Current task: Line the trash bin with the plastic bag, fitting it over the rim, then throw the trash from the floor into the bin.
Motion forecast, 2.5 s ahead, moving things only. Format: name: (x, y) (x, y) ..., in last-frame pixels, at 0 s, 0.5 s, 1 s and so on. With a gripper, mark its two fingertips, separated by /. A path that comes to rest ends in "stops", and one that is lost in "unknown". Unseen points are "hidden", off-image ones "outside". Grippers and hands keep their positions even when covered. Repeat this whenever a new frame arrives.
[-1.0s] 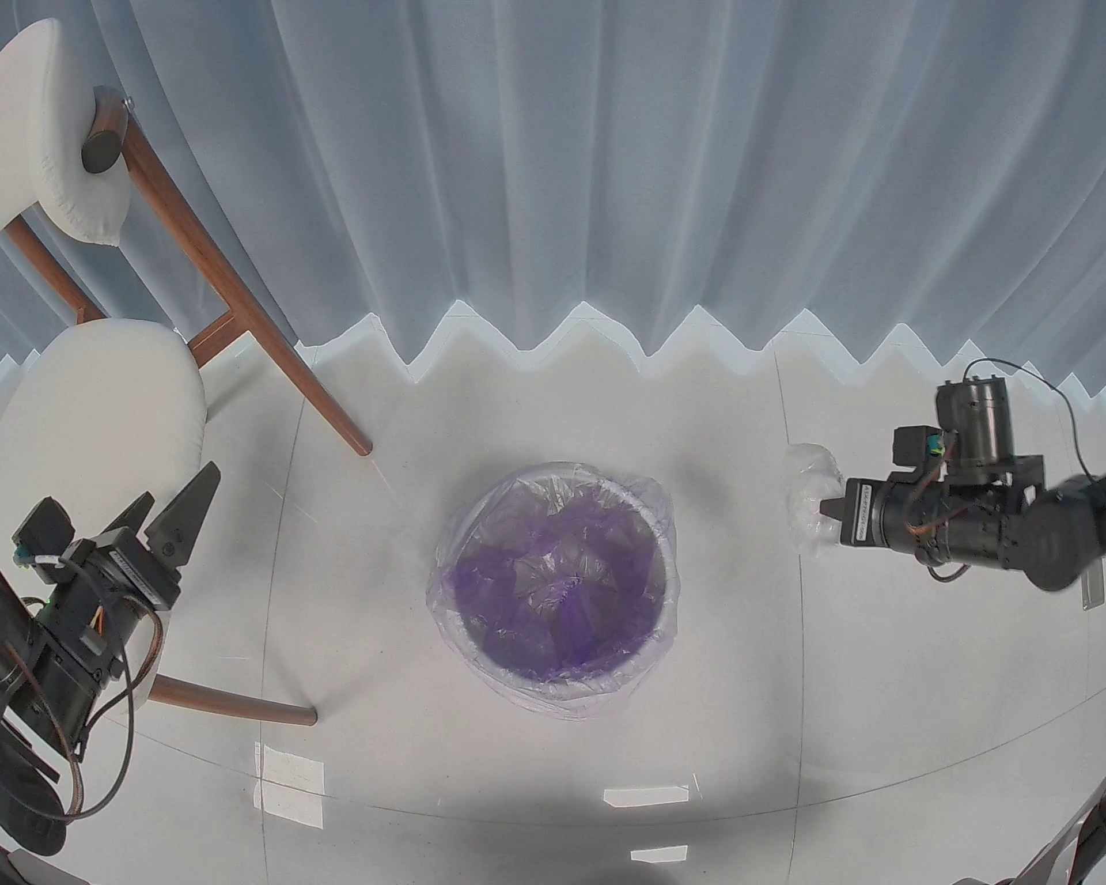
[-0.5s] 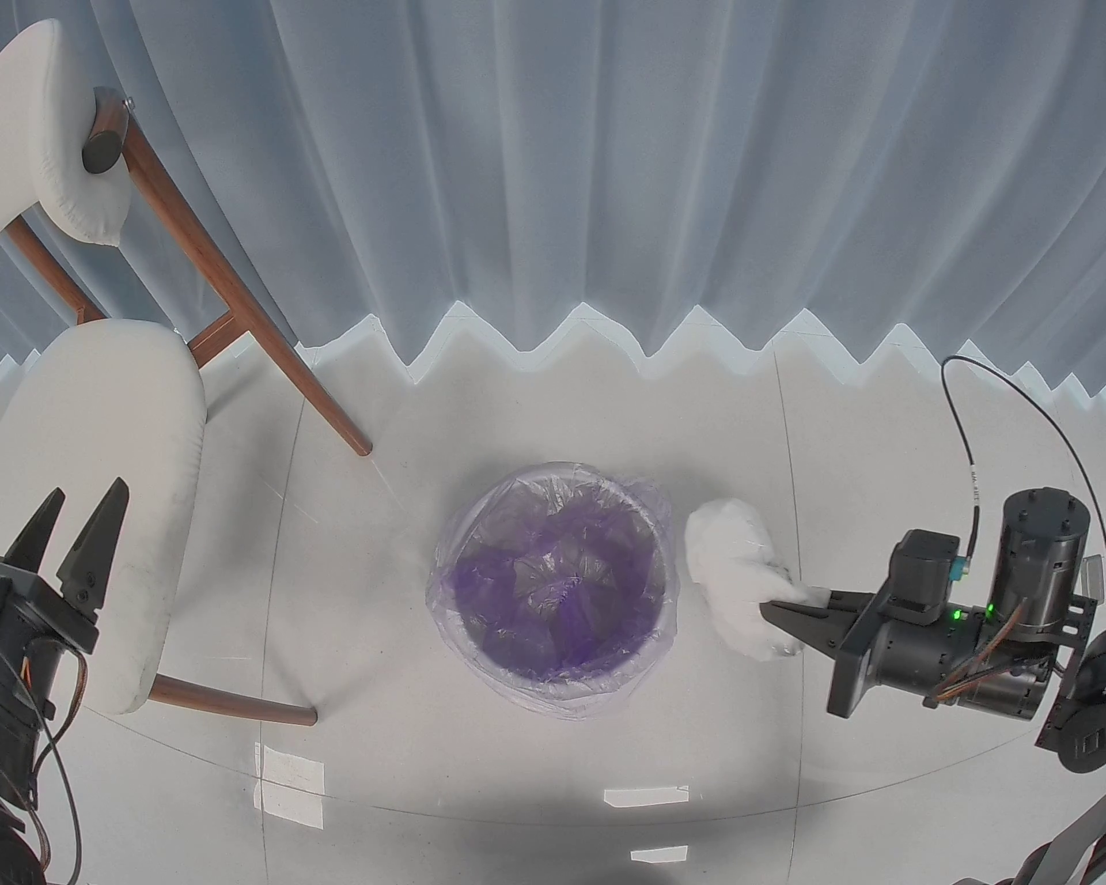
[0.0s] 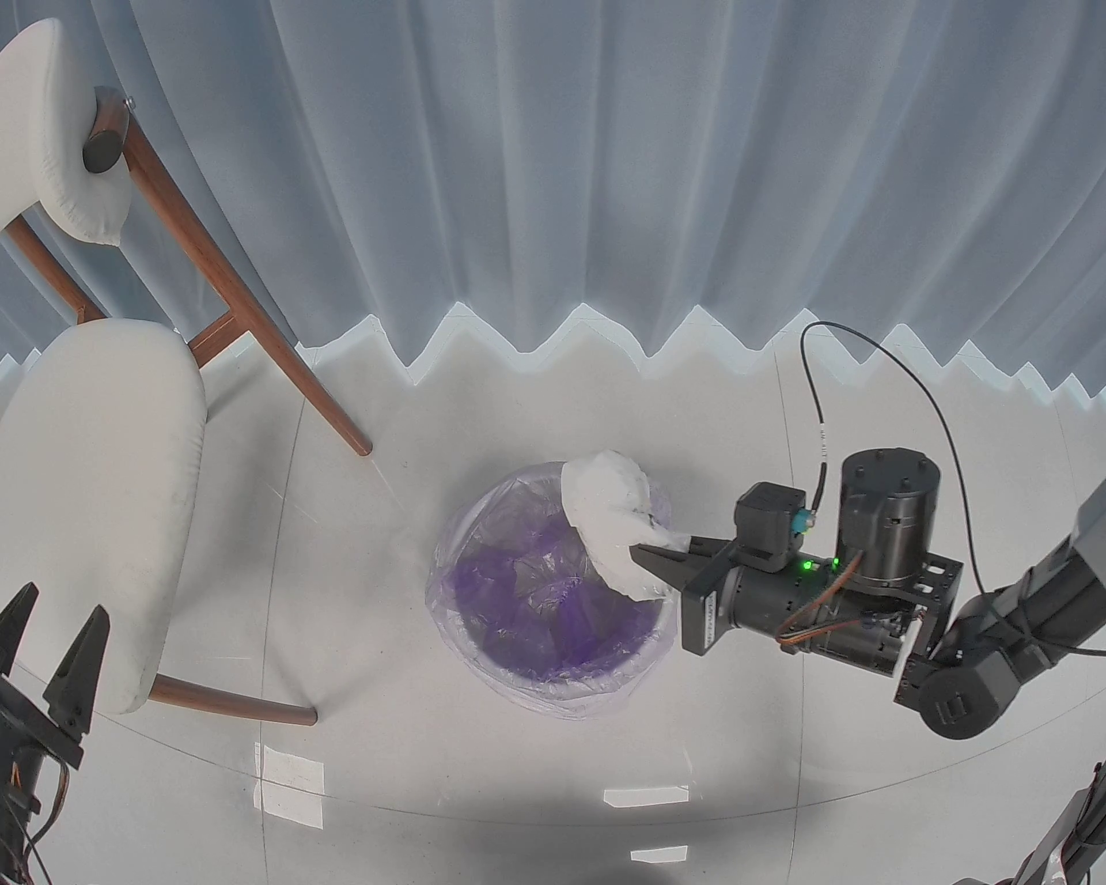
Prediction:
crumpled white trash wad: (617, 524) (587, 540) (559, 566) (543, 617) stops
robot's left gripper: (33, 588)/(99, 615) (59, 732)/(142, 781) (49, 739)/(130, 784) (45, 735)/(124, 780) (38, 732)/(117, 773) (50, 735)/(134, 788)
robot's right gripper: (635, 552)/(642, 546) (598, 573)/(604, 569) (570, 589)/(590, 577) (563, 587)/(644, 546) (840, 475)/(915, 457) (1026, 601)/(1081, 571)

